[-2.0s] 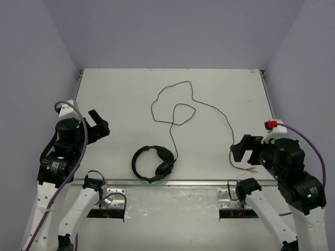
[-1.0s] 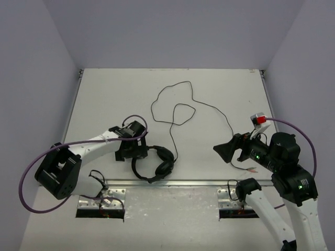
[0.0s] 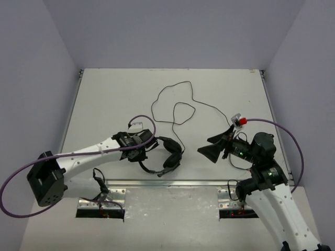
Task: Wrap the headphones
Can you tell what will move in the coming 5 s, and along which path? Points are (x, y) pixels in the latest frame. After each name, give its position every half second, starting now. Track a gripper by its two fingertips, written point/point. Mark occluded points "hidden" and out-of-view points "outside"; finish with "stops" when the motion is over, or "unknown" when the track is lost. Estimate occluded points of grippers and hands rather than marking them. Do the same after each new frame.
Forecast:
black headphones: (161, 156) (155, 137) (150, 127) (154, 118) (149, 105) (132, 83) (129, 78) (145, 94) (163, 119) (176, 137) (179, 146)
thin black headphone cable: (192, 117) (193, 116) (193, 118) (193, 118) (190, 118) (186, 116) (186, 115) (189, 117) (194, 121) (198, 125) (199, 127)
robot's left gripper: (139, 158)/(140, 158) (129, 137)/(129, 137) (127, 129)/(128, 129) (130, 120)/(130, 120) (131, 115)/(132, 115) (120, 103)/(120, 103) (108, 95)/(108, 94) (122, 106)/(122, 106) (141, 125)/(141, 125) (158, 133)/(158, 133) (160, 137)/(160, 137)
robot's right gripper: (198, 149)/(207, 140) (188, 127)/(198, 118) (174, 127)/(181, 115) (171, 125)/(176, 117) (169, 124)/(170, 122) (154, 137)/(154, 137) (145, 144)/(145, 144) (146, 144)/(146, 144) (173, 130)/(173, 130) (187, 116)/(187, 116) (185, 119)/(185, 119)

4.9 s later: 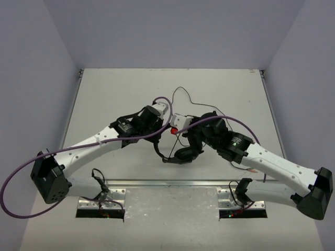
black headphones: (179, 145) (178, 150) (179, 148) (182, 144) (182, 141) (178, 138) (175, 140) (173, 129) (177, 108) (173, 82) (150, 77)
thin black headphone cable: (199, 127) (198, 128) (198, 127) (199, 125) (199, 124) (199, 124) (199, 125) (197, 122) (195, 114) (189, 113) (181, 119)
robot's left gripper: (160, 137)/(160, 137) (160, 142)/(160, 142) (160, 140)/(160, 140) (165, 134)/(165, 134) (166, 136)/(166, 136) (157, 135)/(157, 135) (156, 136)/(157, 136) (150, 126)/(151, 126) (154, 99)/(155, 99) (144, 78)/(144, 78) (117, 80)/(117, 80)
robot's right gripper: (187, 117)/(187, 117) (175, 123)/(175, 123) (169, 121)/(169, 121) (164, 119)/(164, 119) (170, 113)/(170, 113) (181, 109)/(181, 109) (183, 109)/(183, 109) (183, 112)/(184, 111) (164, 122)/(166, 119) (150, 135)/(150, 135) (148, 153)/(148, 153)

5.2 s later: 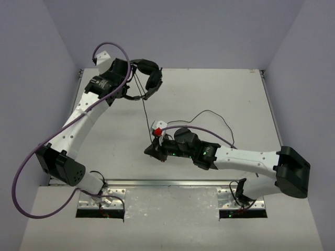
black headphones: (140, 79) (141, 96) (154, 126) (171, 133) (173, 138) (169, 136) (166, 133) (161, 126) (146, 91) (133, 64) (129, 84)
thin black headphone cable: (178, 122) (180, 125) (187, 134) (194, 136) (194, 136) (191, 136) (190, 135) (186, 132) (174, 112) (164, 113) (164, 140)
robot's left gripper: (115, 88)/(115, 88) (118, 106)/(119, 106) (131, 125)/(132, 125) (154, 131)/(154, 131) (154, 135)/(155, 135) (147, 131)/(147, 131) (144, 127)/(144, 127) (141, 118)/(141, 118) (118, 90)/(119, 90) (105, 71)/(105, 71) (104, 92)/(105, 92)
robot's right gripper: (144, 152)/(144, 152) (143, 136)/(143, 136) (167, 122)/(167, 122) (176, 105)/(176, 105) (171, 106)/(171, 106) (172, 107)/(172, 107) (174, 107)/(175, 106) (162, 116)/(164, 113) (146, 122)/(146, 122) (142, 148)/(142, 148) (143, 158)/(143, 158)

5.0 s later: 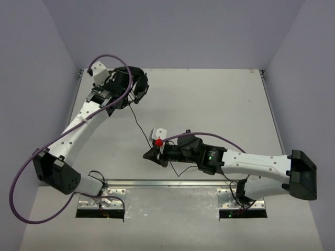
black headphones: (128, 85) (145, 111) (156, 123) (167, 142) (169, 145) (169, 146) (169, 148) (168, 147) (168, 146) (169, 143) (171, 130)
thin black headphone cable: (164, 142) (179, 139) (181, 140) (179, 141) (175, 137) (176, 136) (175, 138) (175, 138) (176, 137) (178, 135) (179, 130)
robot's left gripper: (105, 95)/(106, 95) (123, 119)/(124, 119) (135, 124)/(136, 124) (149, 138)/(150, 138) (149, 138)/(150, 138) (151, 136)/(152, 136) (152, 138)/(152, 138) (149, 136)/(150, 136) (150, 136)/(150, 137) (149, 132)/(149, 132) (148, 123)/(149, 124)
robot's right gripper: (143, 156)/(143, 156) (154, 129)/(154, 129) (156, 118)/(156, 118) (164, 90)/(164, 90) (172, 89)/(172, 89) (178, 92)/(178, 92) (176, 95)/(176, 95) (176, 94)/(176, 94) (180, 93)/(180, 93) (185, 93)/(185, 93) (192, 97)/(192, 97)

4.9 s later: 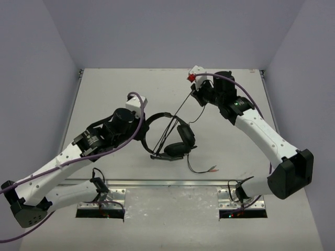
black headphones: (169, 136) (175, 110) (162, 63) (135, 54) (130, 83) (137, 84) (163, 119) (173, 133) (164, 127) (162, 102) (151, 81)
thin black headphone cable: (178, 133) (179, 119) (164, 94) (146, 92) (144, 107) (147, 107) (165, 116) (177, 119) (165, 119) (159, 103) (147, 91)
robot's left gripper: (148, 127)/(148, 128) (150, 98)/(151, 98) (133, 61)/(133, 61) (109, 62)/(109, 61) (107, 88)/(107, 88) (113, 88)/(113, 88) (139, 117)/(140, 117) (152, 125)/(152, 125) (139, 117)/(140, 117) (133, 100)/(134, 100) (120, 85)/(120, 84)
robot's right gripper: (192, 93)/(192, 93) (174, 103)/(175, 102) (151, 128)/(151, 128) (150, 151)/(150, 151) (158, 137)/(158, 137) (162, 143)/(162, 143) (160, 92)/(160, 92) (193, 73)/(193, 73) (181, 102)/(181, 102) (151, 125)/(151, 124) (142, 137)/(142, 137)

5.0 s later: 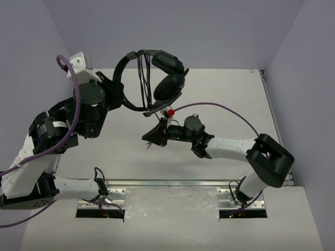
black headphones: (151, 82) (148, 74) (156, 99) (167, 118) (176, 135) (169, 133) (166, 137) (169, 140) (169, 131) (169, 127) (170, 124)
thin black headphone cable: (147, 91) (147, 88) (153, 109) (161, 124) (169, 136) (166, 133) (163, 136) (168, 138) (168, 128) (167, 124) (169, 122)
robot's left gripper: (120, 85)/(120, 84) (116, 77)/(117, 76) (129, 99)/(129, 99) (149, 121)/(150, 121) (157, 130)/(158, 130) (149, 128)/(150, 128) (147, 128)/(147, 128) (152, 128)/(152, 129) (152, 116)/(152, 117) (151, 115)/(151, 115) (153, 112)/(153, 112)
robot's right gripper: (142, 138)/(142, 138) (141, 153)/(141, 153) (151, 151)/(151, 151) (163, 131)/(163, 131) (176, 116)/(176, 116) (180, 109)/(180, 109) (179, 117)/(180, 116) (179, 119)/(181, 116) (183, 121)/(187, 115) (193, 118)/(209, 112) (210, 115)/(228, 115)

